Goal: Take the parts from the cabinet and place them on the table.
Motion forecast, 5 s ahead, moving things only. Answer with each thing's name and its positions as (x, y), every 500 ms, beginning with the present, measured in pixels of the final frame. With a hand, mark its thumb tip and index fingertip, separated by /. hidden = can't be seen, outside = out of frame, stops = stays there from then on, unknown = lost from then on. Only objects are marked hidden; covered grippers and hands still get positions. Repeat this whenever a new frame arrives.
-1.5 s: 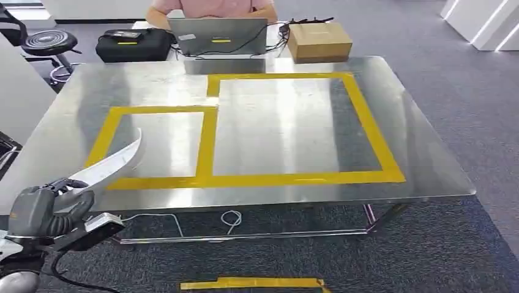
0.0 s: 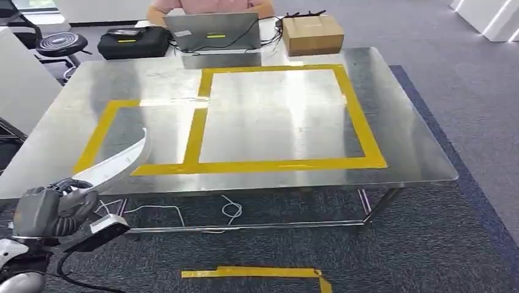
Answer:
white curved plastic part: (110, 168) (126, 159) (143, 157) (153, 158) (157, 162) (152, 163) (153, 162) (164, 159) (168, 159) stops
left robot hand: (93, 194)/(91, 185) (112, 182)/(110, 172) (127, 179)/(126, 169) (141, 177)/(141, 168) (152, 177)/(153, 168) (152, 179)/(153, 170) (152, 180)/(154, 171) (163, 177)/(165, 168) (174, 178)/(163, 155) (184, 179)/(161, 142) (172, 179)/(149, 144)

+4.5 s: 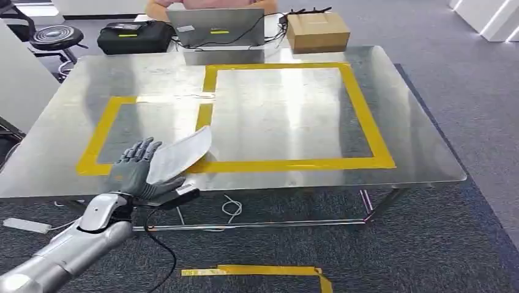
white curved plastic part: (172, 159) (170, 161) (168, 162) (167, 162) (174, 163) (190, 158) (199, 156) (208, 154) (215, 152) (211, 147) (215, 133)
left robot hand: (184, 179)/(161, 142) (172, 179)/(149, 144) (159, 179)/(137, 145) (126, 201)/(104, 165) (104, 210)/(79, 171) (104, 211)/(78, 173) (110, 213)/(86, 175) (115, 214)/(94, 176) (121, 214)/(102, 176) (127, 210)/(109, 172) (124, 208)/(104, 172)

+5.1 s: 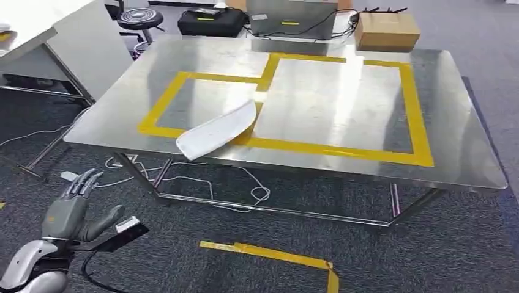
white curved plastic part: (217, 130) (228, 114) (240, 99) (244, 86) (251, 73) (262, 58) (263, 44) (269, 31) (270, 25) (272, 17) (276, 11)
left robot hand: (122, 208)/(103, 172) (122, 217)/(101, 189) (121, 226)/(99, 205) (126, 253)/(101, 244) (133, 278)/(108, 277) (139, 283)/(114, 282) (141, 288)/(118, 287) (141, 286)/(118, 285) stops

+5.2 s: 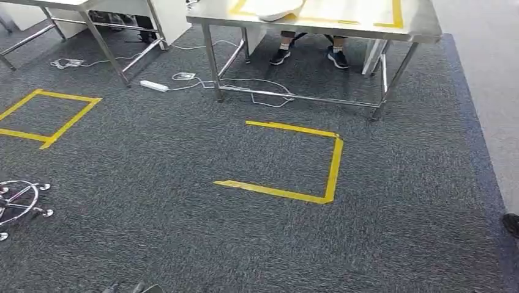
white curved plastic part: (280, 8) (277, 8) (288, 7) (340, 10) (402, 14) (470, 21) hidden hidden hidden hidden hidden

